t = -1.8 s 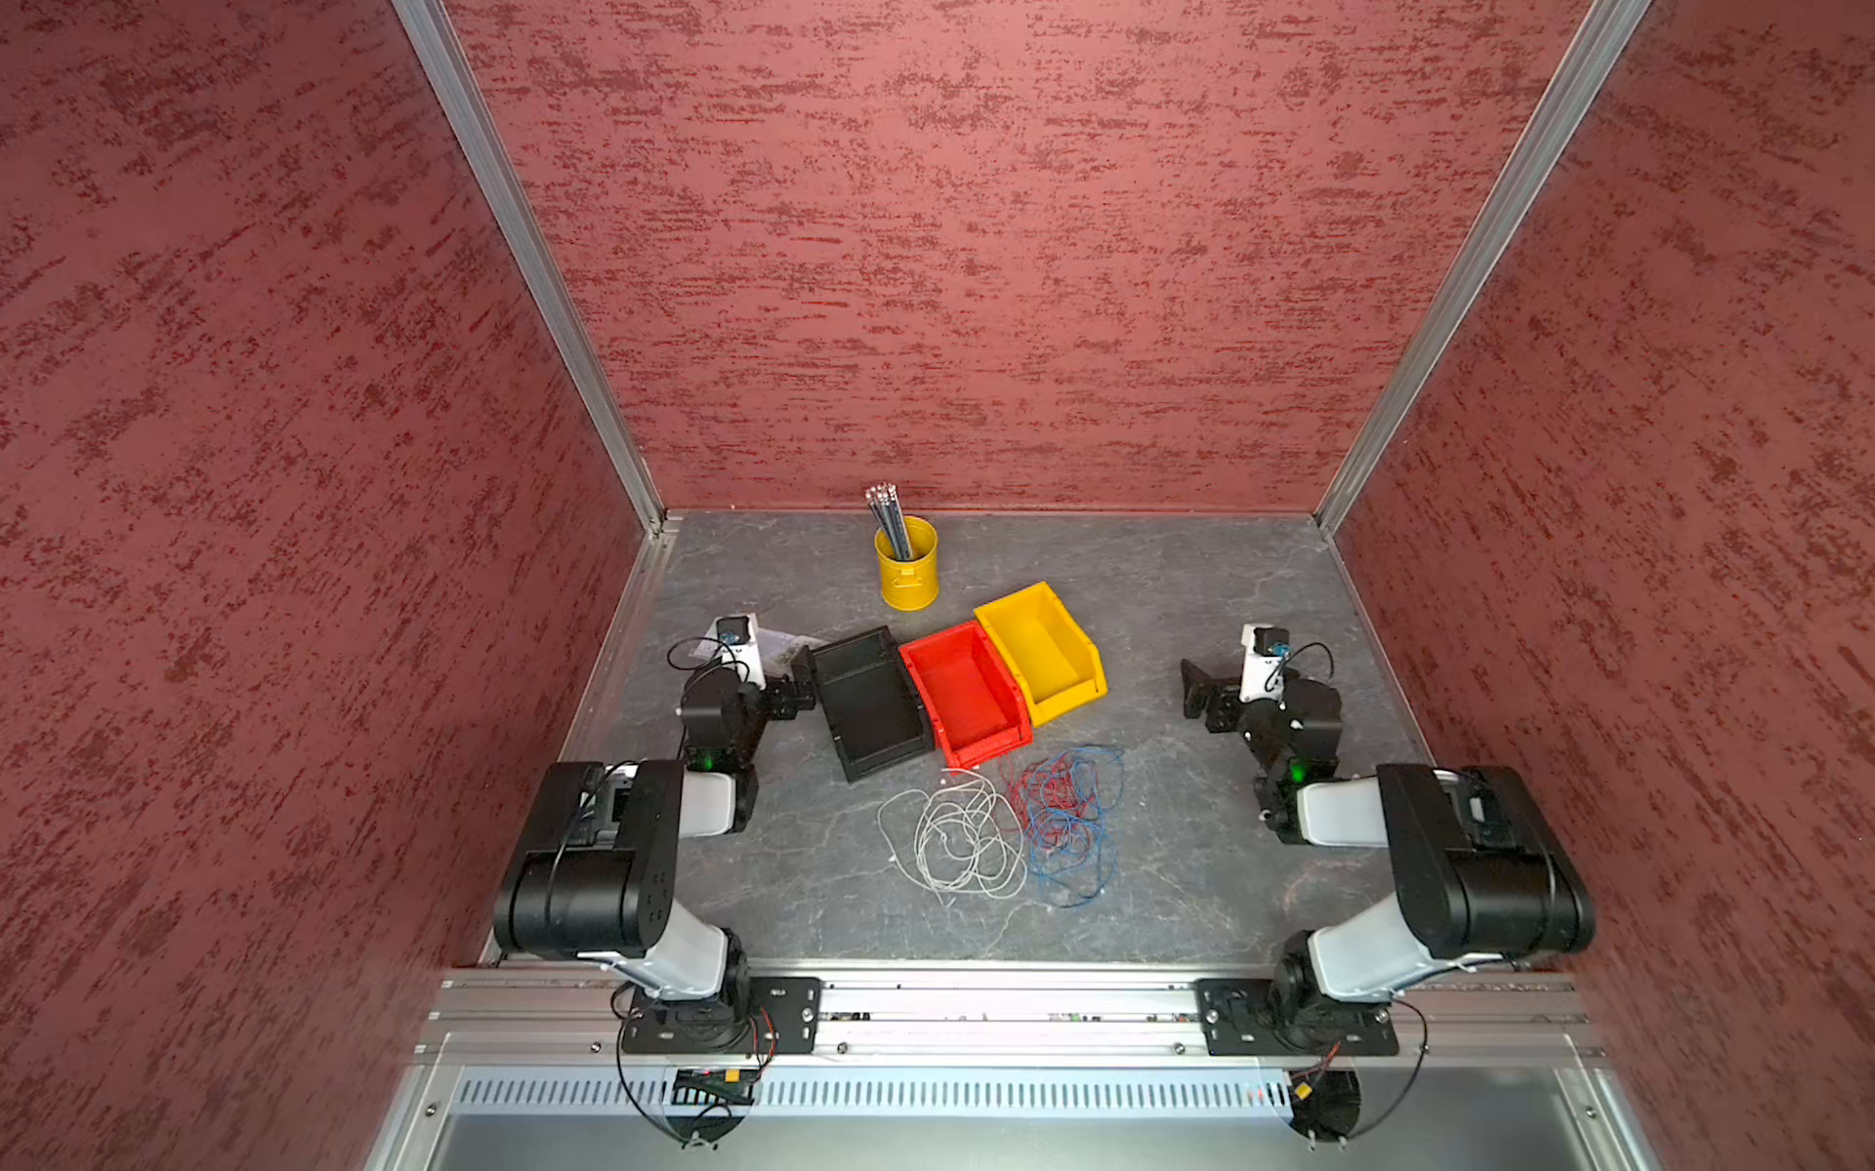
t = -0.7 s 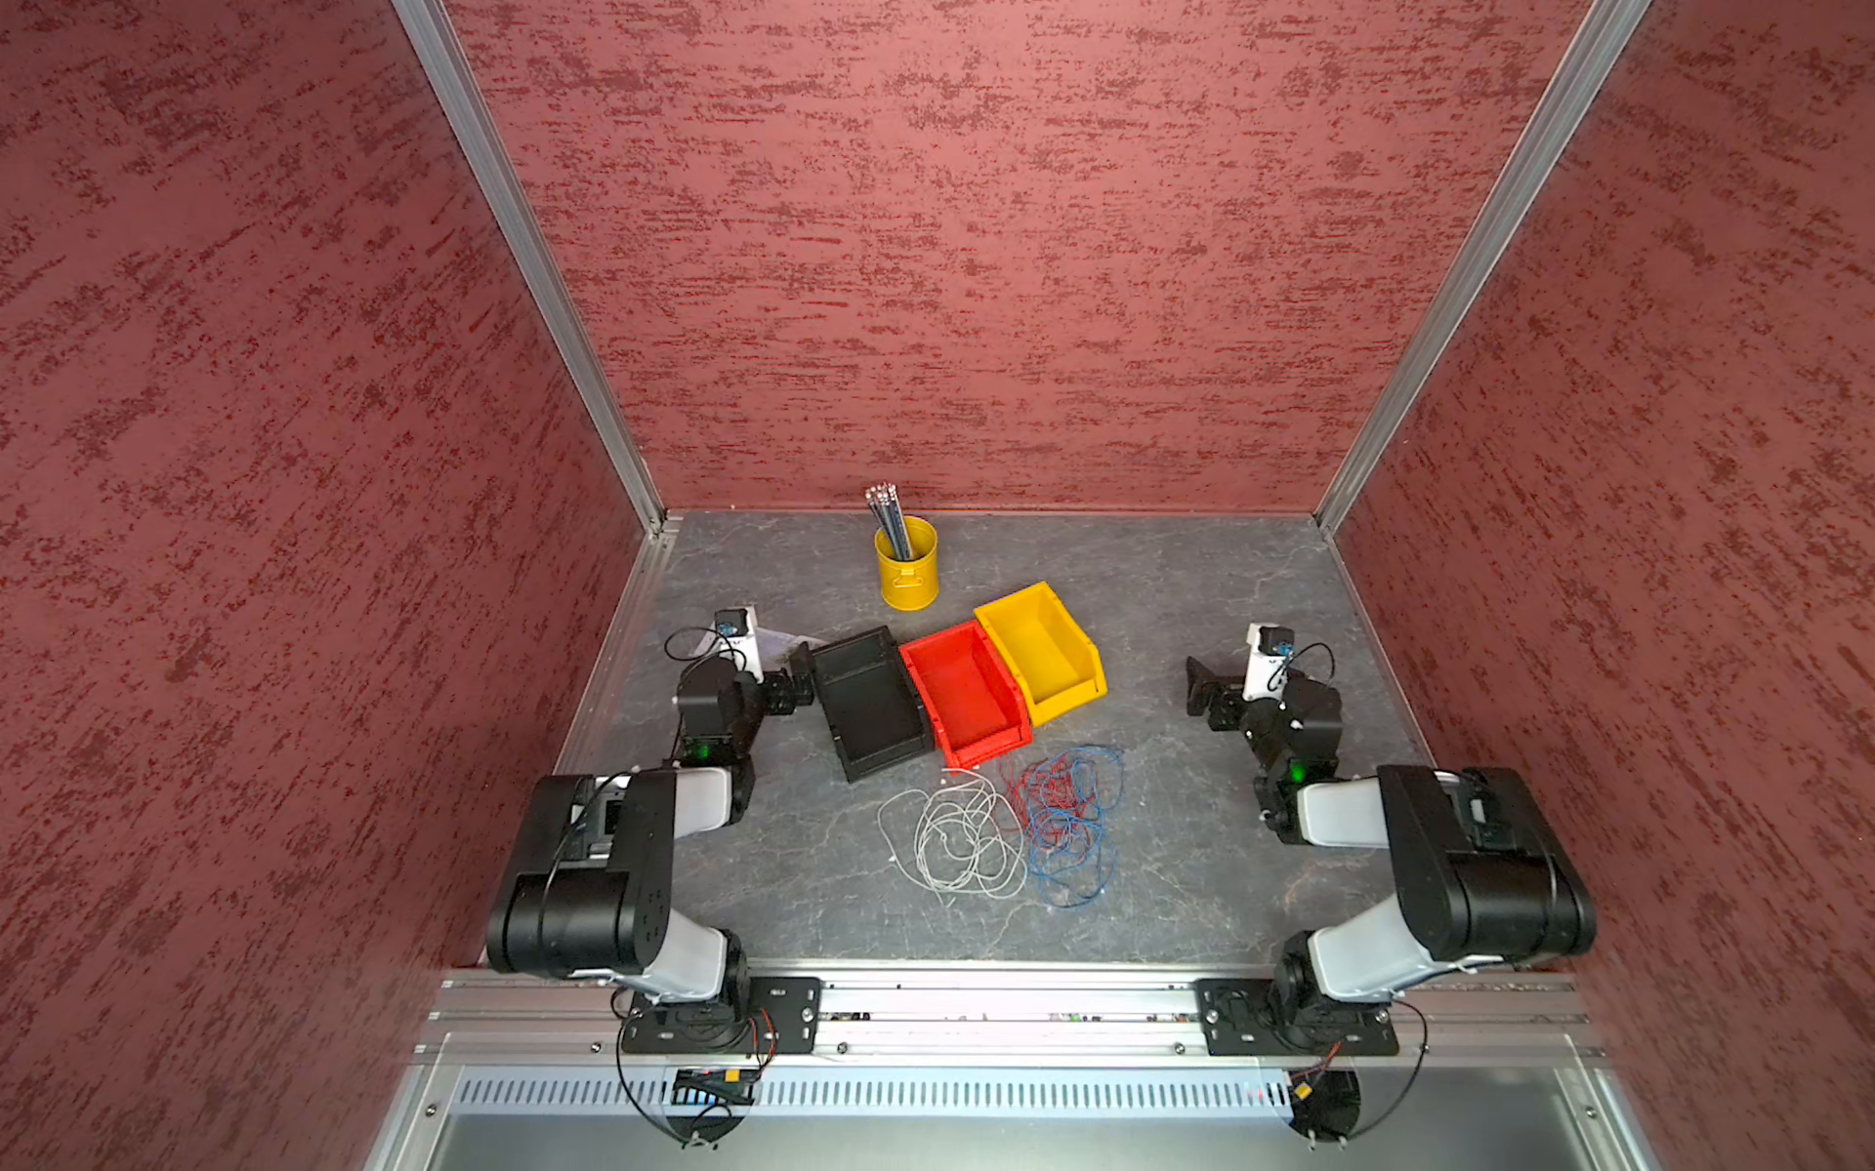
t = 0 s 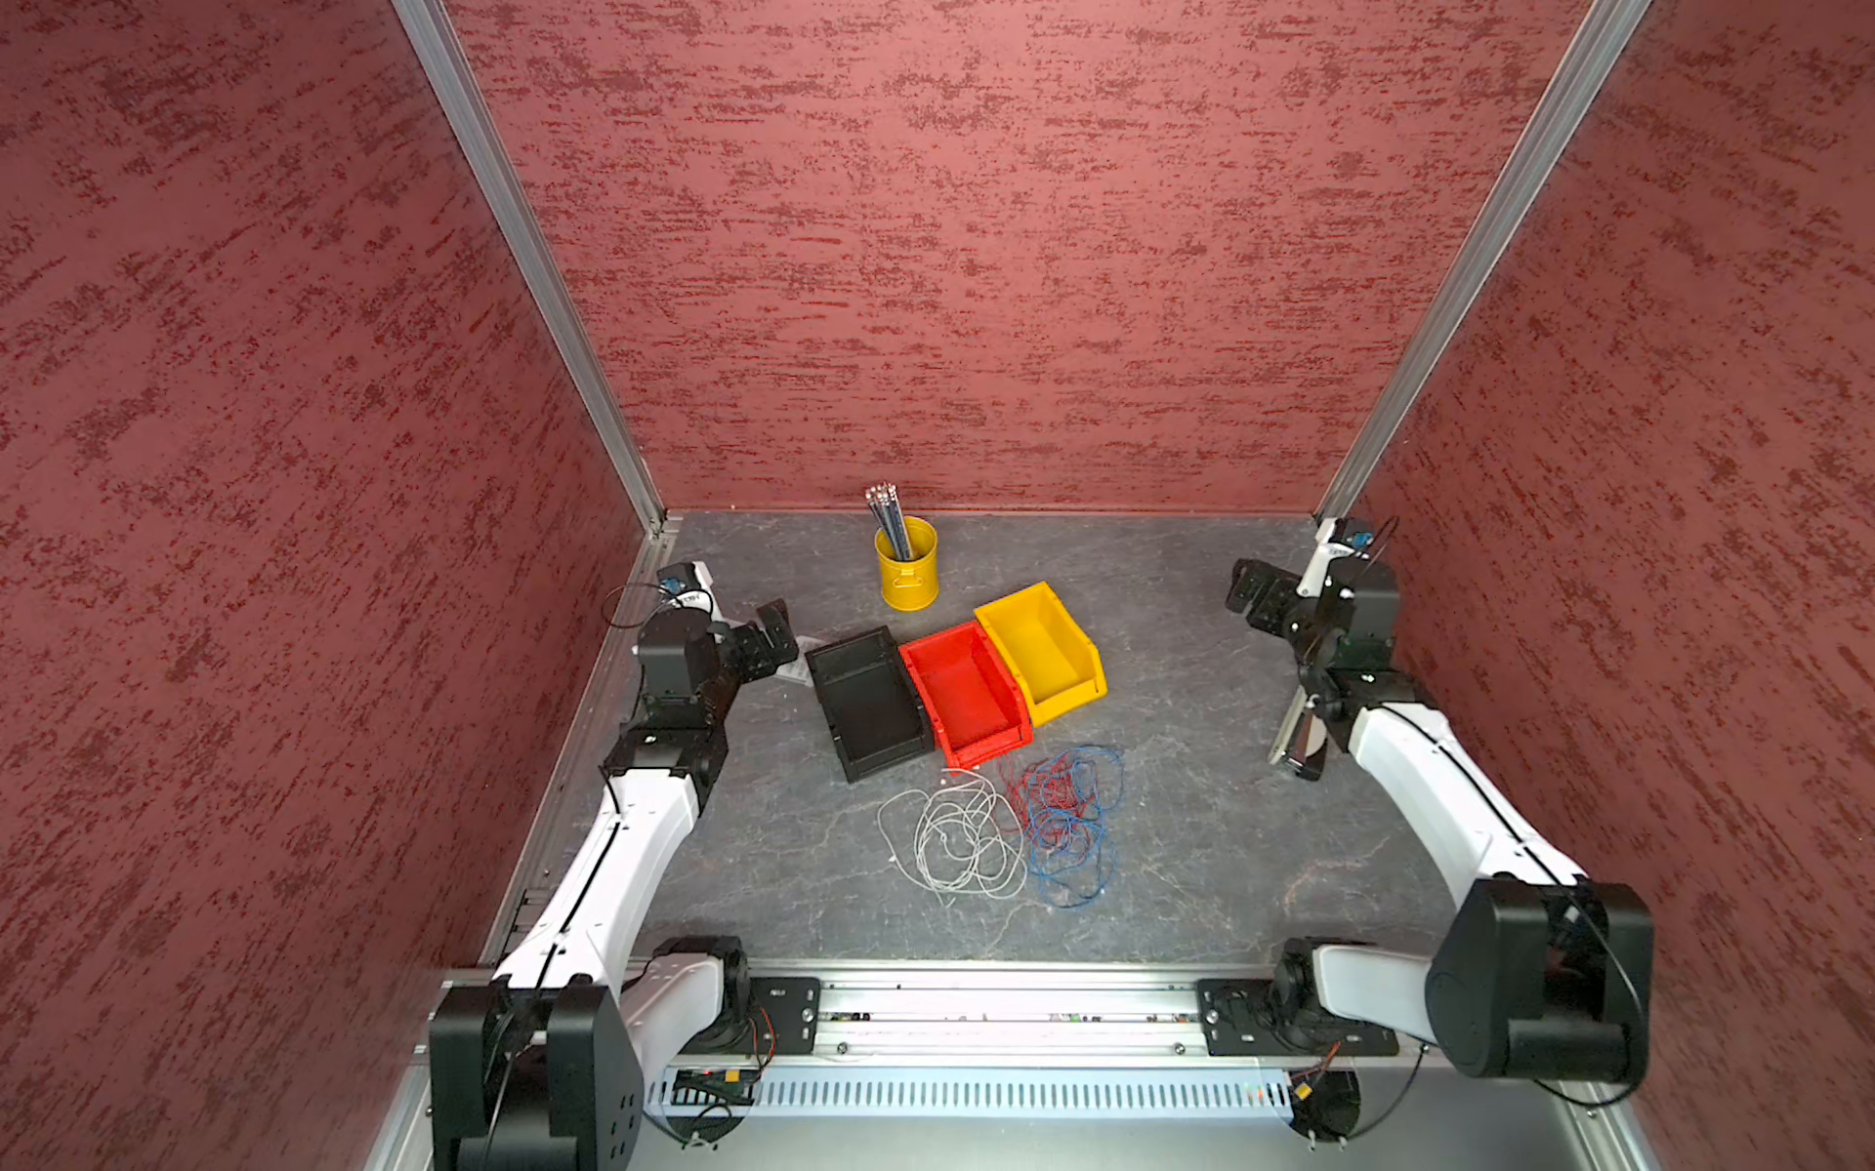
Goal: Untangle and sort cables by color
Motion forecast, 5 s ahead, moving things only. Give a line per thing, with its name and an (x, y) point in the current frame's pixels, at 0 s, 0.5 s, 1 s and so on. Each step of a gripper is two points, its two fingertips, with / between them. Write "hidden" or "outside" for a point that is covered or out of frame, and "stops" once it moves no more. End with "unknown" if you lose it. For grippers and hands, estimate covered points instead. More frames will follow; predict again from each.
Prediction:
robot's left gripper: (712, 627)/(782, 605) (796, 597)/(860, 577) (912, 635)/(974, 629) (966, 688)/(1028, 692) (960, 709)/(1023, 713) (953, 709)/(1014, 725) (949, 709)/(1007, 726) (952, 706)/(1009, 723) (947, 714)/(1003, 732) stops
robot's right gripper: (1239, 563)/(1304, 588) (1198, 583)/(1252, 619) (1153, 626)/(1207, 664) (1132, 685)/(1185, 715) (1123, 735)/(1159, 754) (1108, 739)/(1135, 750) (1099, 735)/(1124, 742) (1084, 692)/(1114, 699) (1068, 738)/(1096, 737) (1073, 756)/(1100, 751) (1085, 761)/(1096, 757)

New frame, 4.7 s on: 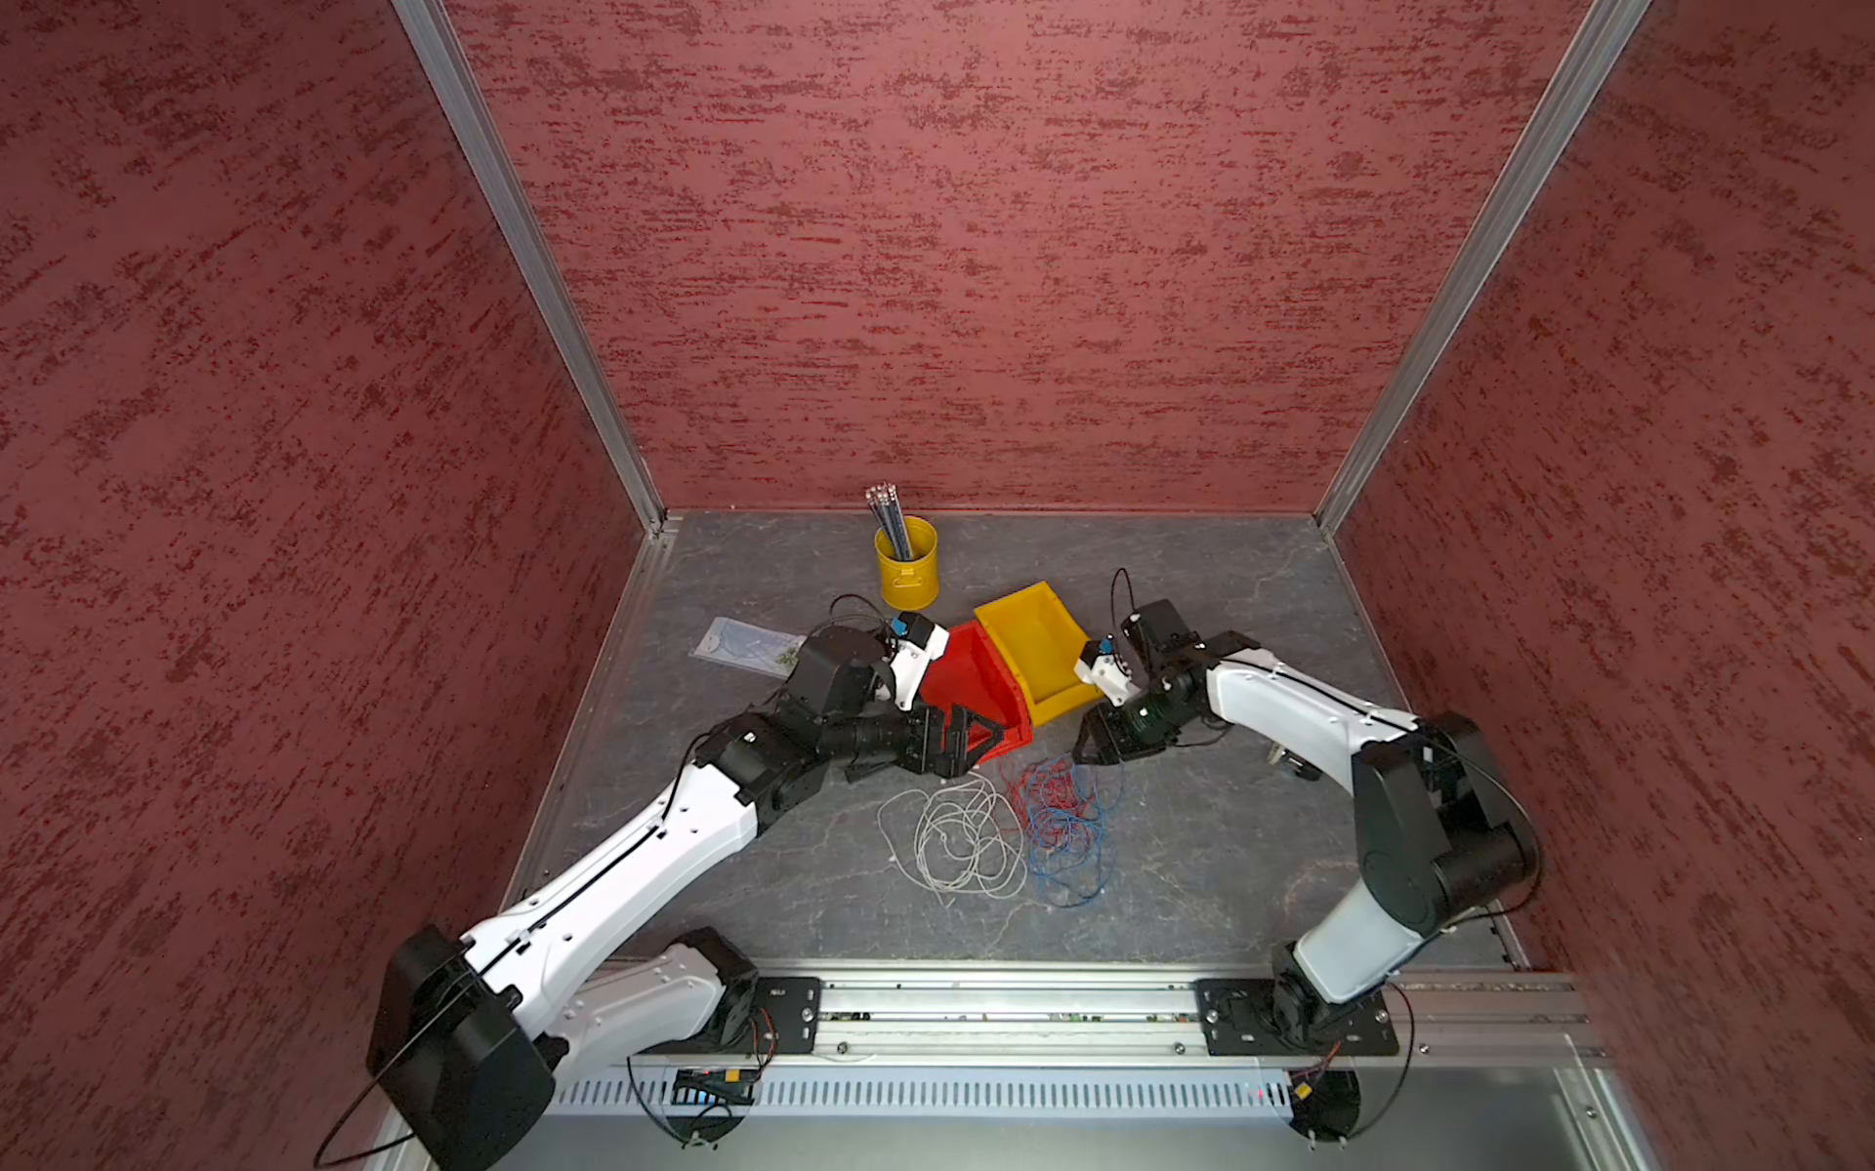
blue cable: (1075, 820) (1081, 805) (1087, 790) (1104, 741) (1119, 695) (1131, 662) (1134, 641) (1124, 629) (1121, 620) (1127, 590) (1119, 559)
robot's left gripper: (945, 717)/(1001, 734) (942, 718)/(997, 736) (959, 699)/(1012, 721) (984, 675)/(1033, 708) (1048, 634)/(1093, 683) (1090, 618)/(1136, 668) (1119, 591)/(1120, 591) (1113, 547)/(1114, 548) (1115, 520)/(1116, 521) (1114, 496)/(1115, 496) (1089, 445)/(1090, 445)
robot's right gripper: (1074, 760)/(1100, 754) (1089, 753)/(1090, 752) (1120, 684)/(1122, 683) (1174, 624)/(1175, 623) (1213, 550)/(1214, 550) (1221, 498)/(1222, 498) (1231, 515)/(1232, 515) (1159, 593)/(1178, 593) (1083, 674)/(1129, 658) (1042, 682)/(1082, 671) (1072, 714)/(1125, 709)

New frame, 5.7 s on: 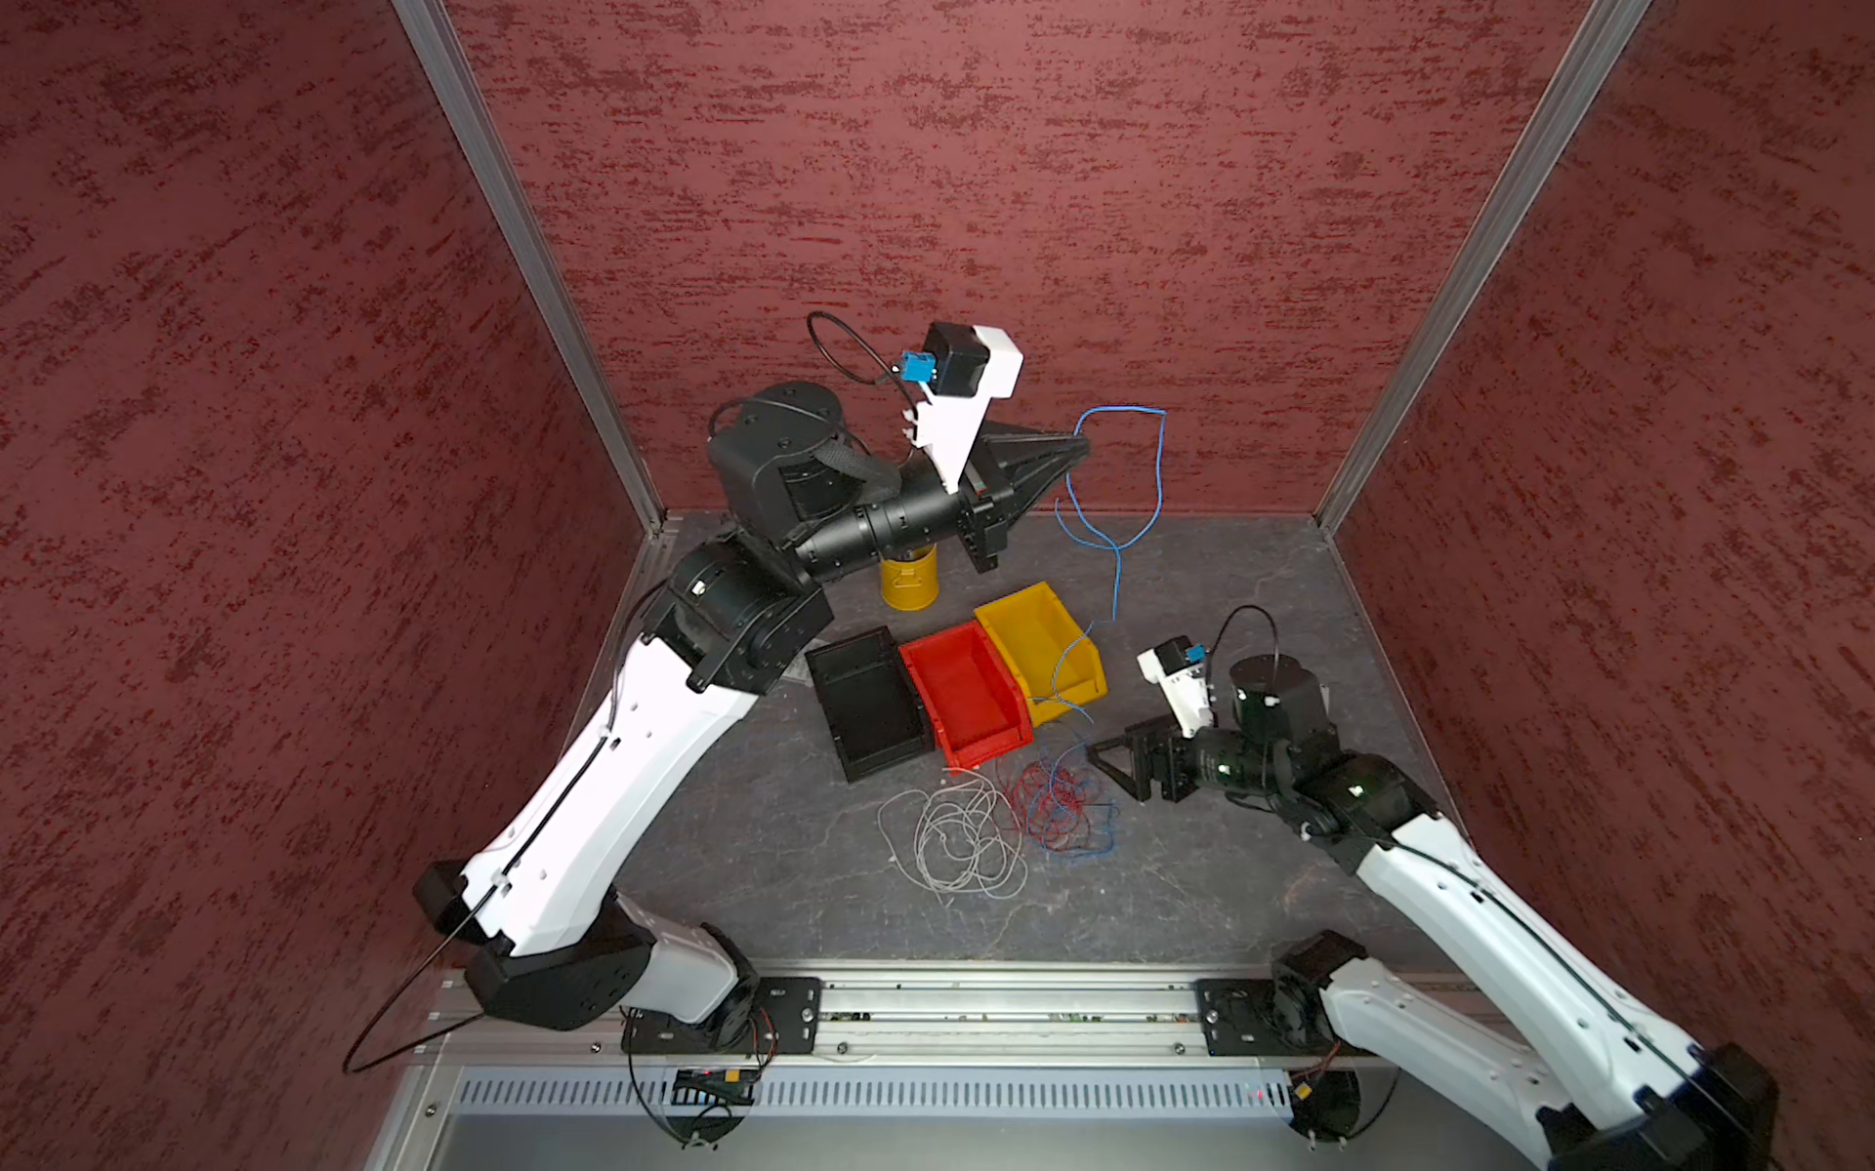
blue cable: (1105, 547) (1087, 540) (1063, 518) (977, 481) (926, 524) (922, 575) (906, 598) (884, 616) (881, 642) (870, 654) (867, 673)
robot's left gripper: (1084, 443)/(1084, 444) (1069, 438)/(1069, 439) (1028, 427)/(1029, 427) (941, 390)/(942, 391) (909, 462)/(909, 462) (881, 503)/(881, 504) (874, 536)/(874, 537) (851, 553)/(851, 553) (860, 586)/(861, 587) (852, 611)/(852, 611) (844, 635)/(845, 636)
robot's right gripper: (1085, 755)/(1124, 736) (1047, 748)/(1065, 736) (1068, 738)/(1069, 737) (1108, 757)/(1109, 757) (1103, 751)/(1104, 751) (1097, 757)/(1098, 757) stops

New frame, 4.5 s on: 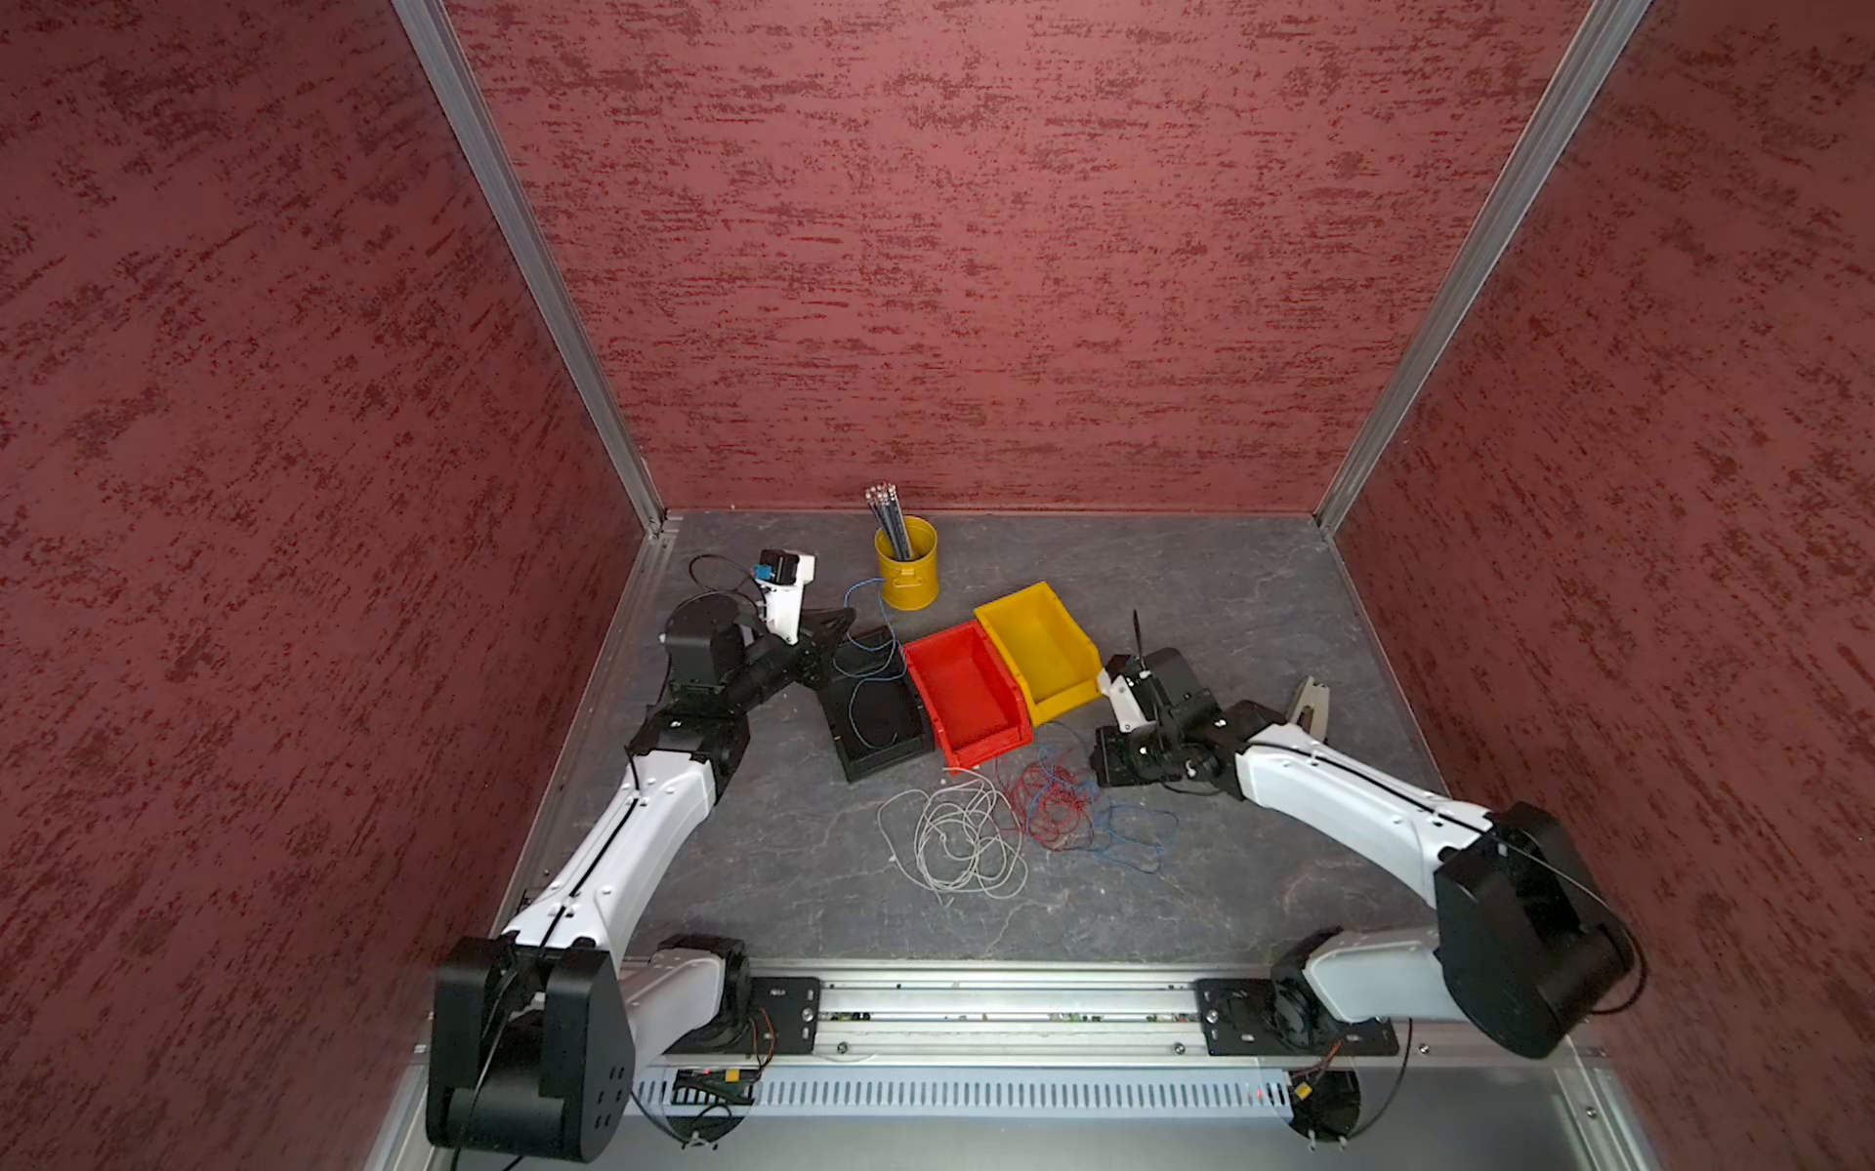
blue cable: (870, 656) (866, 674) (866, 688) (869, 696) (870, 701) (869, 709) stops
blue cable: (1116, 828) (1116, 828) (1116, 828) (1116, 828) (1116, 828) (1116, 828) (1116, 828) (1118, 828) (1122, 827) (1127, 816) (1132, 792)
robot's left gripper: (852, 613)/(852, 613) (844, 637)/(844, 637) (862, 654)/(863, 654) (856, 681)/(857, 681) (855, 702)/(856, 702) (856, 701)/(872, 698) (843, 690)/(886, 683) (829, 677)/(893, 670) (828, 654)/(893, 655) (866, 630)/(918, 640) (911, 640)/(952, 661)
robot's right gripper: (1091, 763)/(1092, 763) (1091, 763)/(1092, 763) (1091, 763)/(1092, 763) (1090, 762)/(1092, 762) (1091, 761)/(1092, 761) (1094, 762)/(1095, 762) (1095, 765)/(1096, 765) (1095, 764)/(1097, 764) (1101, 761)/(1102, 761) (1109, 756)/(1110, 756) (1123, 721)/(1124, 721)

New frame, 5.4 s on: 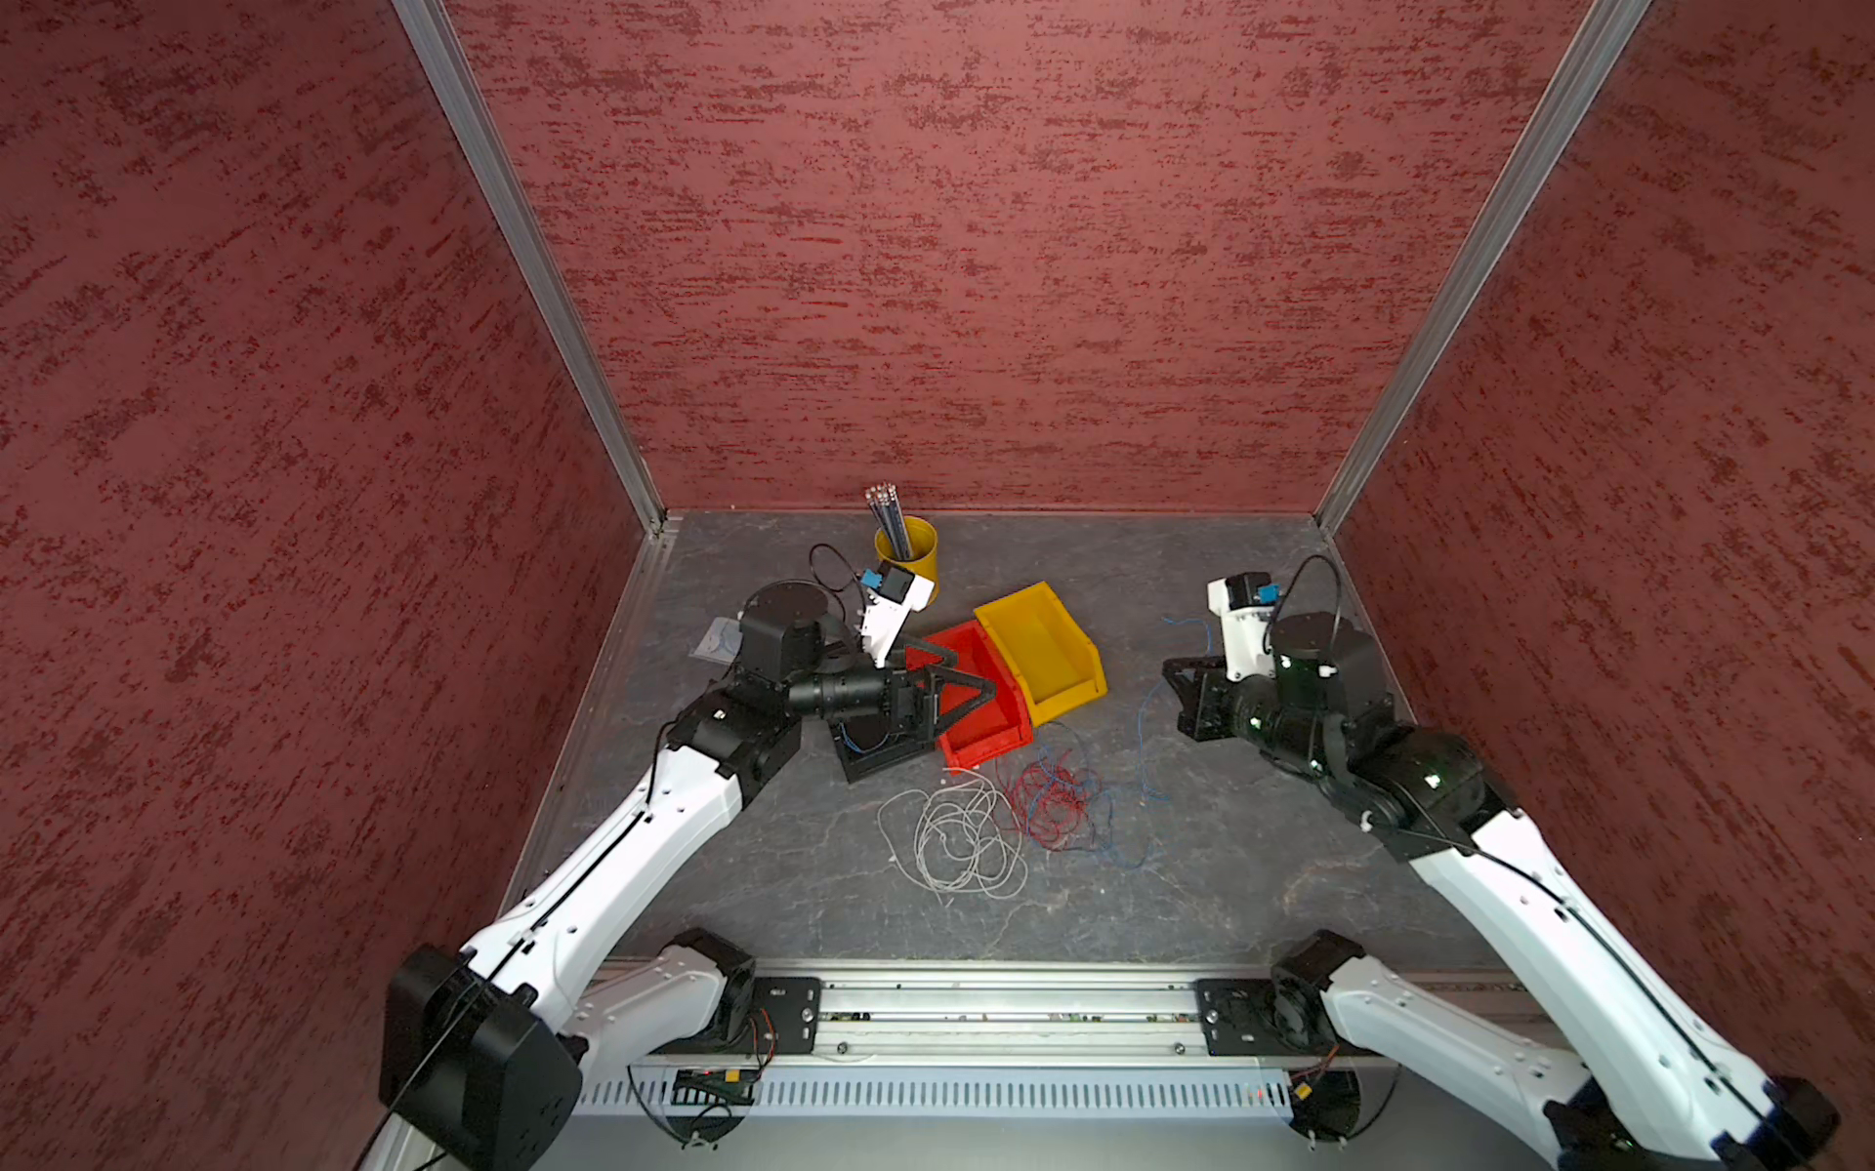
blue cable: (1137, 773) (1168, 701) (1178, 658) (1162, 649) (1150, 649) (1140, 659) (1143, 634) (1153, 551) (1147, 537) (1140, 526) (1104, 489)
robot's left gripper: (958, 658)/(994, 690) (1000, 643)/(1034, 695) (1065, 633)/(1094, 695) (1117, 623)/(1151, 681) (1133, 629)/(1142, 644) (1127, 624)/(1127, 625) (1122, 591)/(1122, 592) (1138, 476)/(1138, 477) (1128, 425)/(1128, 426) (1125, 427)/(1125, 428) (1088, 402)/(1088, 402)
robot's right gripper: (1167, 667)/(1168, 667) (1199, 621)/(1200, 621) (1194, 601)/(1195, 601) (1162, 592)/(1163, 592) (1155, 588)/(1156, 588) (1142, 597)/(1188, 598) (1178, 630)/(1242, 646) (1164, 660)/(1218, 683) (1118, 714)/(1152, 701) (1065, 746)/(1082, 723) (1080, 725)/(1081, 725)

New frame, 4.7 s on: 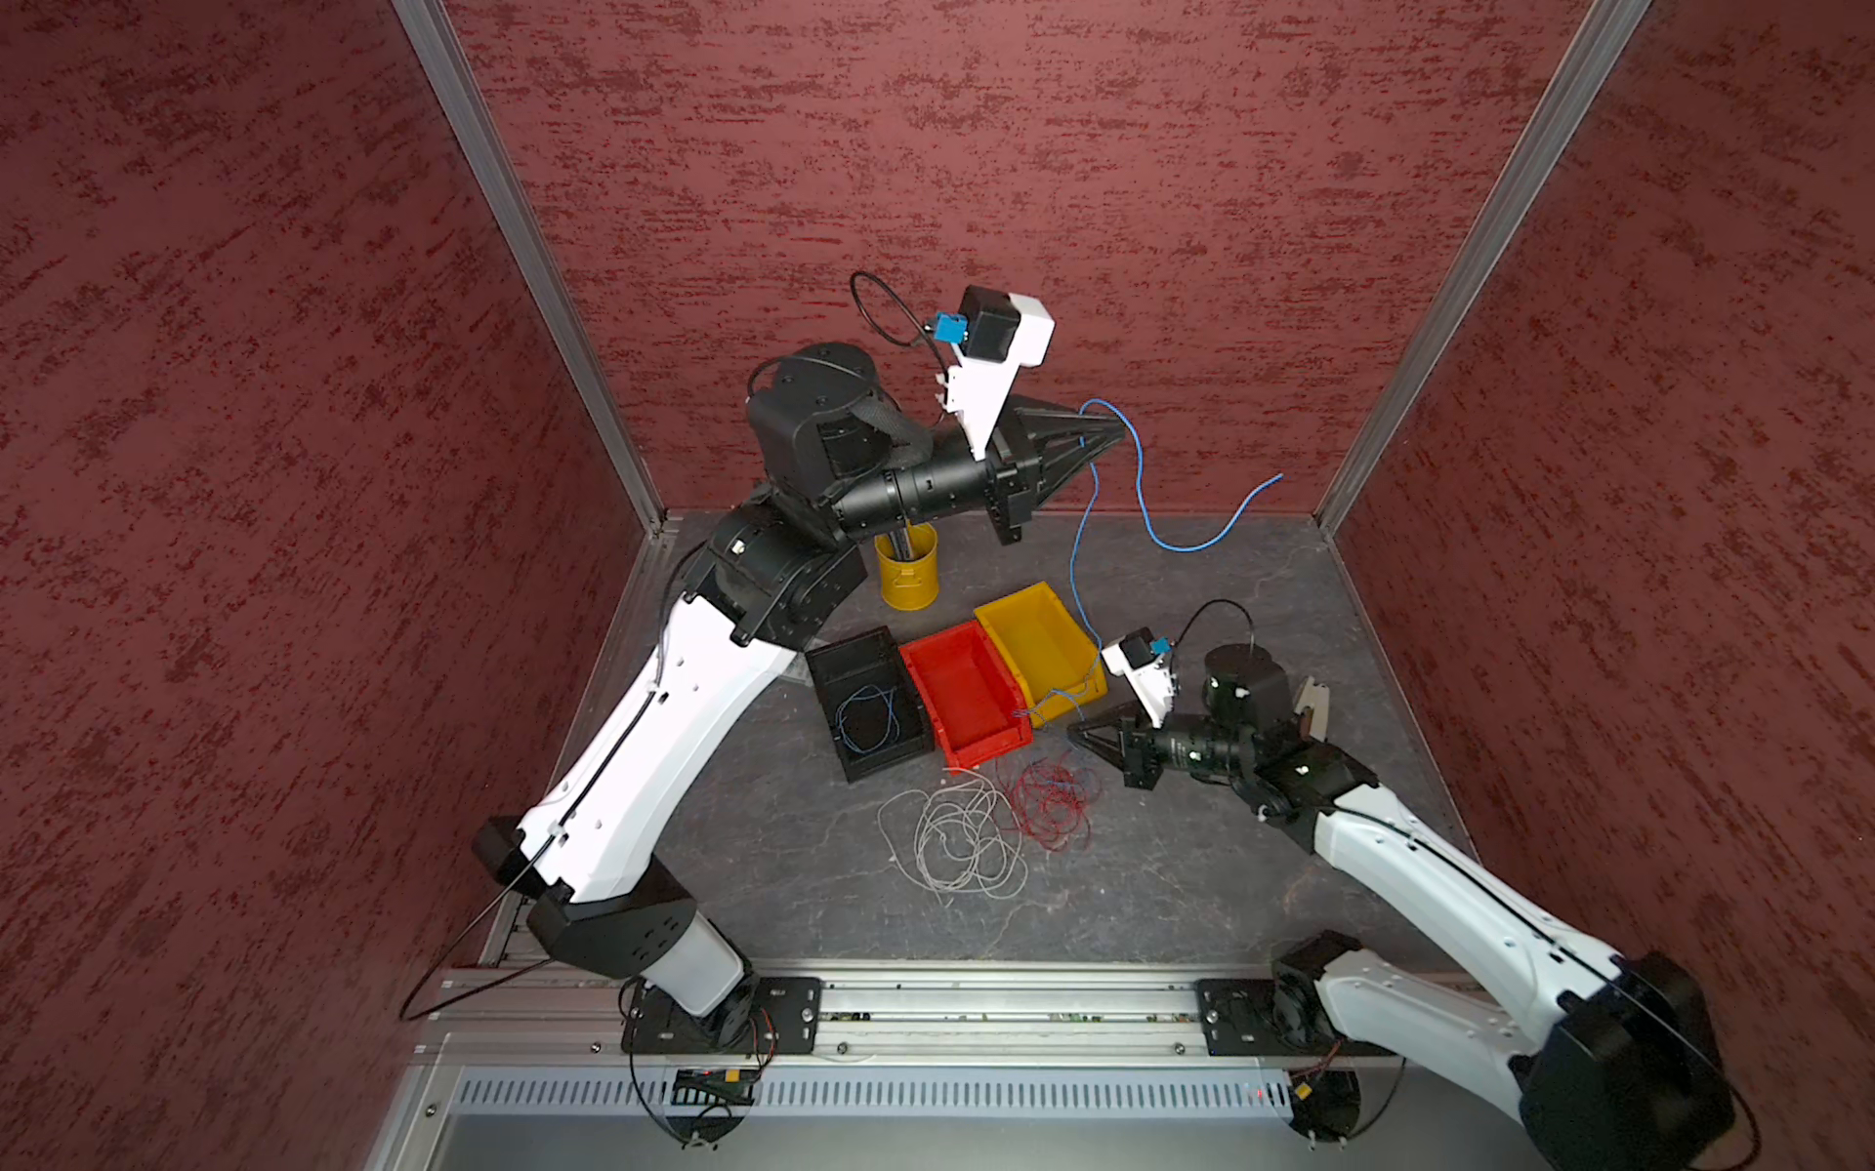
blue cable: (1137, 524) (1075, 458) (986, 463) (921, 516) (894, 554) (882, 574) (872, 588) (862, 624) (860, 658) (870, 691) (870, 700)
robot's left gripper: (1119, 425)/(1120, 426) (1049, 376)/(1049, 376) (934, 349)/(934, 350) (887, 448)/(888, 448) (857, 492)/(857, 492) (845, 515)/(846, 515) (829, 532)/(830, 532) (826, 579)/(826, 579) (827, 618)/(828, 618) (851, 642)/(852, 642) (831, 660)/(831, 660)
robot's right gripper: (1067, 732)/(1067, 732) (1097, 747)/(1098, 747) (1104, 752)/(1105, 752) (1101, 731)/(1102, 730) (1102, 742)/(1103, 742) (1107, 755)/(1108, 755) (1108, 760)/(1109, 759) (1106, 757)/(1107, 757) (1103, 761)/(1104, 760) (1099, 762)/(1110, 760) (1093, 746)/(1129, 739)

